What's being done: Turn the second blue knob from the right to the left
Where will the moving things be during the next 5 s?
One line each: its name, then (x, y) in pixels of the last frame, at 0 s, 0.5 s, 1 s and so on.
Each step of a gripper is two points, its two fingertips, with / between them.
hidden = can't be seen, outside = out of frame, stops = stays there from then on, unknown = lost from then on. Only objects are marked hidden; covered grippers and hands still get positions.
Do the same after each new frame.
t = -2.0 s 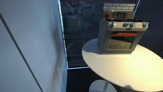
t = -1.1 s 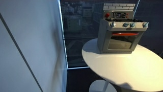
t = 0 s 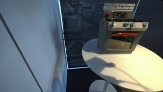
gripper: outside (162, 11)/(148, 8) (153, 16)/(141, 12) (153, 17)/(140, 13) (151, 18)/(139, 13) (146, 21)/(136, 15) (143, 22)/(134, 16) (141, 23)/(133, 16) (138, 24)/(131, 17) (138, 24)/(130, 17) (136, 24)/(129, 17)

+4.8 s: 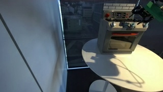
gripper: (137, 24)/(129, 17) (135, 24)/(128, 18) (134, 24)/(127, 18) (133, 25)/(130, 23) (133, 25)/(130, 23) (133, 25)/(130, 23) (133, 24)/(130, 23) (134, 24)/(130, 23) (134, 24)/(130, 23) (134, 24)/(130, 23) (142, 21)/(134, 20)

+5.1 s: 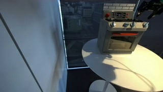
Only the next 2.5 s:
gripper: (148, 19)/(137, 17) outside/(152, 10) outside outside outside outside

